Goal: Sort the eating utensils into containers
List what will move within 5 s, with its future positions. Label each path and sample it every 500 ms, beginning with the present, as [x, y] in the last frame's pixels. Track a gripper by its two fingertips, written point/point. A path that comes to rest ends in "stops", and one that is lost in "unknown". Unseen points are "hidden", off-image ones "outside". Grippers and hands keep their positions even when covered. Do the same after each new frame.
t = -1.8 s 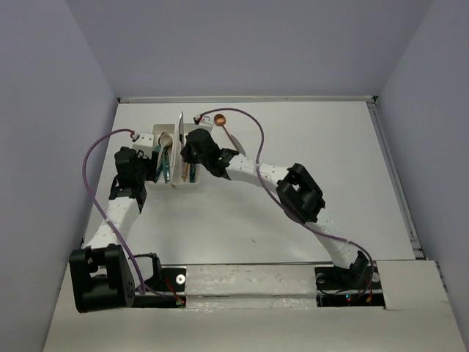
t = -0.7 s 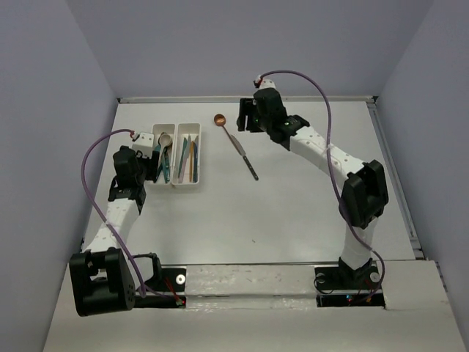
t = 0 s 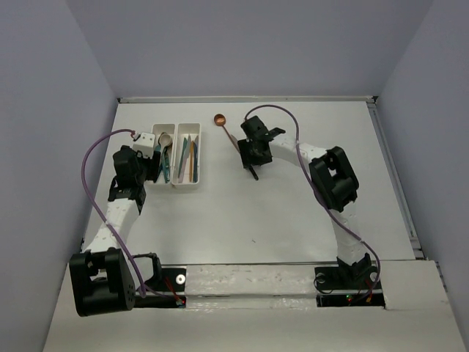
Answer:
steel knife with dark handle: [245, 157] [247, 150] [235, 142] [186, 142] [188, 159] stops
copper spoon: [228, 134] [228, 134] [228, 134] [228, 134] [228, 134] [228, 134] [228, 134] [229, 138] [242, 171] [247, 190] [246, 189]
robot's right gripper: [246, 168]/[259, 165] [253, 162]/[253, 162] [232, 141]/[232, 141] [188, 157]/[188, 157] [183, 156]/[192, 157] [211, 121]/[225, 120] [226, 148]/[238, 144] [234, 151]/[234, 151] [249, 194]/[254, 193] [248, 191]/[250, 191] [247, 192]/[247, 192]

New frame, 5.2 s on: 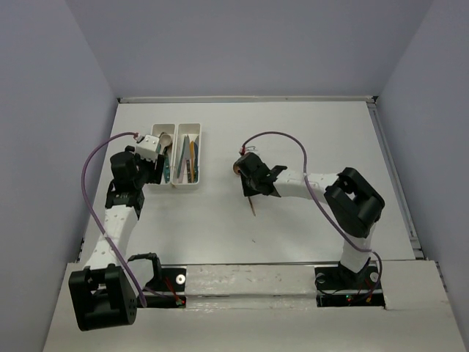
copper spoon: [245, 189] [226, 161] [204, 147] [199, 152] [197, 153] [196, 151] [161, 148] [157, 153] [162, 154] [157, 156] [157, 156]
robot's left gripper: [141, 160]/[159, 166] [171, 151]/[187, 161] [188, 142]/[203, 150] [188, 136]/[201, 140] [191, 140]/[202, 144] [200, 143]/[200, 143] [167, 139]/[167, 139] [160, 146]/[160, 146] [165, 148]/[166, 148] [159, 148]/[167, 149] [155, 140]/[164, 141]
robot's right gripper: [246, 189]/[246, 189] [227, 164]/[227, 164] [204, 150]/[204, 150] [199, 155]/[199, 155] [198, 155]/[198, 155] [196, 155]/[196, 155] [196, 159]/[202, 156] [206, 163]/[212, 161] [210, 167]/[216, 165] [210, 168]/[216, 165] [218, 170]/[224, 168]

